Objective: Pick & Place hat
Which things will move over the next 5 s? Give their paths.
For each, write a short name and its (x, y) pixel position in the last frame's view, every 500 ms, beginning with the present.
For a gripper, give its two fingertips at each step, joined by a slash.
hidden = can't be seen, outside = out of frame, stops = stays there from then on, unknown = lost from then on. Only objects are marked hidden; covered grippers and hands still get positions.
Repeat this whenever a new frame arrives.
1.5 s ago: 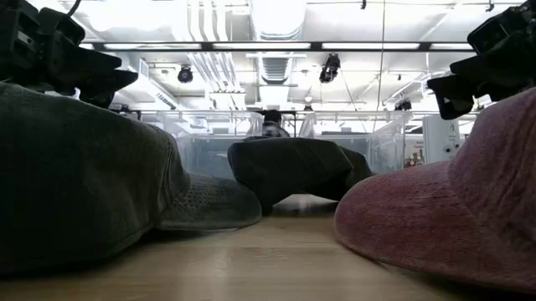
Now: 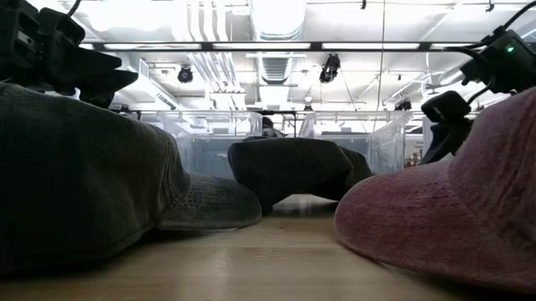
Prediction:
dark charcoal cap: (300, 171) (287, 168) (273, 167) (255, 169) (248, 112) (285, 73) (318, 127) (327, 159) (360, 157) (367, 156) (367, 156)
grey-green cap: (100, 182) (100, 182) (97, 182) (89, 181) (85, 182) stops
clear plastic bin: (354, 154) (335, 153) (322, 153) (317, 154) (317, 154) (317, 154) (317, 154) (317, 154) (349, 155) (355, 156) (355, 156)
robot's right gripper: (418, 180)/(441, 206) (378, 188)/(404, 210) (336, 164)/(352, 194) (321, 151)/(327, 164) (337, 76)/(337, 77) (373, 23)/(373, 24) (354, 64)/(354, 64) (339, 123)/(339, 123) (372, 103)/(375, 104) (394, 42)/(397, 59) (408, 56)/(399, 87)

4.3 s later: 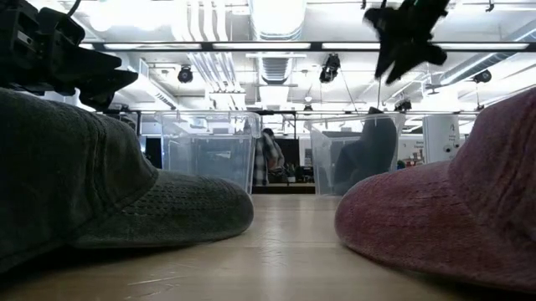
faded red cap: (469, 201) (469, 201) (469, 201) (482, 203) (501, 193) (479, 110) (325, 36) (229, 53) (221, 122) (219, 151) (220, 153)
robot's left gripper: (131, 78)/(119, 67) (132, 78)/(119, 67) (132, 79)/(120, 67) (132, 80)/(120, 66) (132, 79)/(120, 66) (132, 79)/(120, 66) (132, 79)/(120, 66) (132, 79)/(120, 65) (132, 78)/(120, 64) (129, 48)/(118, 21) (126, 31)/(114, 5)
robot's right gripper: (377, 77)/(385, 83) (427, 43)/(421, 69) (406, 113)/(393, 145) (395, 156)/(380, 189) (488, 121)/(473, 161) (487, 45)/(487, 45) outside (281, 36)/(281, 36) (235, 76)/(240, 82) (258, 43)/(268, 66) (243, 87)/(261, 117)

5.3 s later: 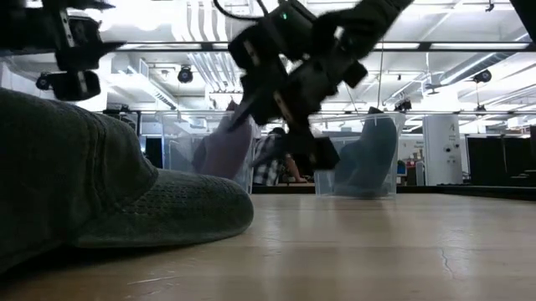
dark charcoal cap: (367, 156) (367, 156) (367, 156) (367, 156) (367, 156) (367, 157) (365, 158) (362, 159) (358, 160) stops
grey-green cap: (84, 182) (84, 182) (78, 185) (147, 143) (234, 90) (316, 92) (363, 102) (358, 123) (352, 145) (350, 153) (350, 153)
robot's left gripper: (122, 47)/(116, 17) (80, 78)/(60, 42) (67, 101)/(38, 59) (105, 113)/(83, 77) (153, 54)/(143, 27) (169, 37)/(163, 15) (169, 43)/(166, 22) (170, 44)/(168, 24) (169, 45)/(169, 24) (186, 30)/(182, 4) (176, 53)/(176, 33)
robot's right gripper: (231, 127)/(252, 160) (201, 163)/(223, 202) (184, 155)/(199, 191) (196, 139)/(196, 139) (302, 12)/(302, 12) outside (381, 52)/(381, 53) (354, 110)/(354, 110) (347, 101)/(355, 105) (359, 6)/(365, 21) outside/(407, 10)

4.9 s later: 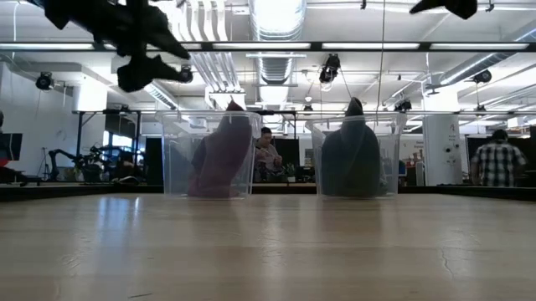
robot's left gripper: (178, 68)/(181, 50) (159, 36)/(150, 14) (149, 69)/(138, 48) (144, 90)/(136, 65) (132, 79)/(118, 65) (135, 83)/(127, 73) stops
robot's right gripper: outside/(408, 14) (388, 10)/(389, 26) (388, 19)/(389, 34) (381, 29)/(383, 44) (374, 42)/(377, 55) (366, 60)/(370, 72) (366, 79)/(370, 89) outside (450, 12)/(432, 23) (444, 31)/(427, 40) (435, 56)/(421, 65)

